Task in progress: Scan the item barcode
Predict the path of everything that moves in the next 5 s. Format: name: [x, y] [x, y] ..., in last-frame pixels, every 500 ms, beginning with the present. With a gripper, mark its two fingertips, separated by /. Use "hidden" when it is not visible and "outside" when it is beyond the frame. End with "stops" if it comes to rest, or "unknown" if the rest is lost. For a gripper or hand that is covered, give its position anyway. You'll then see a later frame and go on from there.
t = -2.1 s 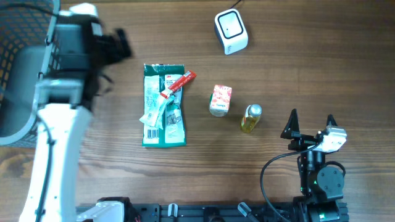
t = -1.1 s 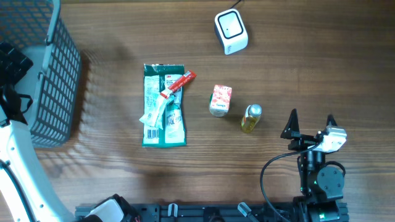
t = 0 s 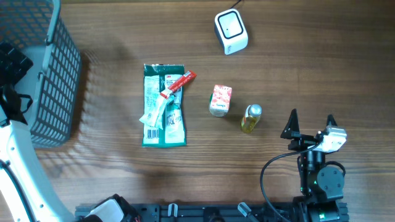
robot's right gripper: [294, 110]/[328, 115] [294, 110]/[328, 115] [291, 111]/[324, 114] [291, 110]/[317, 115] [292, 105]/[318, 104] [274, 69]/[304, 76] [269, 61]/[293, 69] [269, 80]/[294, 87] [254, 93]/[282, 98] [251, 91]/[281, 97] [249, 97]/[279, 102]

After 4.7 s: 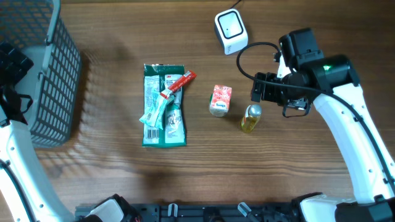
robot's right gripper: [252, 94]/[282, 99] [241, 100]/[271, 104] [242, 111]/[269, 118] [245, 112]/[263, 117] [244, 108]/[264, 108] [246, 115]/[268, 117] [250, 114]/[262, 114] [245, 111]/[265, 110] [242, 113]/[270, 113] [245, 112]/[267, 114] [245, 111]/[266, 113]

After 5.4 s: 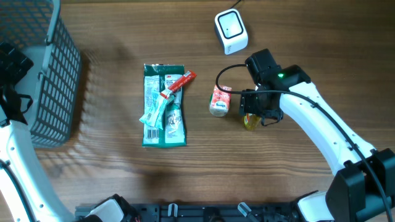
yellow liquid bottle with silver cap: [253, 117] [253, 117] [253, 117] [253, 117] [253, 117] [253, 117] [253, 117] [254, 112] [254, 103] [234, 106] [217, 114]
robot's right gripper: [244, 110]/[266, 113] [242, 109]/[268, 113] [243, 110]/[267, 114] [244, 111]/[267, 114] [245, 113]/[267, 116] [245, 111]/[267, 114] [246, 111]/[266, 113] [252, 109]/[264, 111] [260, 95]/[270, 97] [250, 95]/[256, 97] [222, 113]/[227, 110]

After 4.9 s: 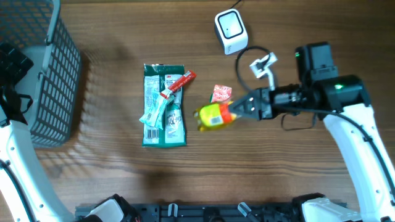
yellow liquid bottle with silver cap: [218, 115] [212, 108] [212, 102] [224, 101] [248, 101] [285, 93] [263, 22] [248, 14] [241, 17] [243, 12] [246, 6]
robot's right gripper: [229, 110]/[233, 108] [212, 105]/[216, 101] [233, 90]/[232, 91] [234, 92]/[233, 93] [259, 99]/[270, 102] [284, 81]/[298, 84] [259, 16]/[272, 12] [236, 17]/[246, 11] [225, 19]/[233, 14] [223, 26]/[230, 21] [222, 24]/[230, 19]

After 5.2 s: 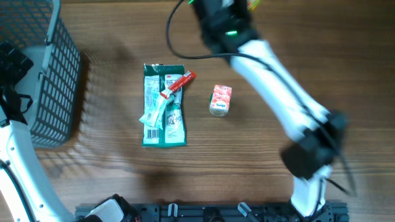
yellow liquid bottle with silver cap: [247, 4] [294, 63] [309, 90] [304, 94] stops
robot's right gripper: [237, 1]/outside [307, 60]/[321, 60] [295, 86]/[317, 90] [303, 61]/[332, 67] [246, 79]/[263, 80] [222, 99]/[232, 100] [221, 99]/[231, 100] [219, 97]/[229, 99] [221, 97]/[231, 98] [226, 101]/[227, 101] [253, 93]/[253, 93]

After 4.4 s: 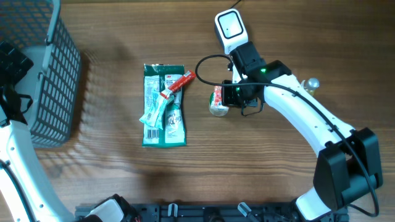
pink tissue pack: [222, 98] [224, 97] [227, 96] [230, 96] [231, 96] [238, 95] [259, 77] [249, 48] [239, 19] [235, 11] hidden
robot's right gripper: [225, 102]/[226, 102] [250, 92]/[251, 92] [247, 97]/[247, 97] [236, 99]/[236, 99] [236, 99]/[236, 99] [243, 101]/[244, 101] [278, 70]/[278, 70] [254, 22]/[254, 21] [241, 10]/[241, 9] [240, 20]/[240, 20] [240, 20]/[240, 19]

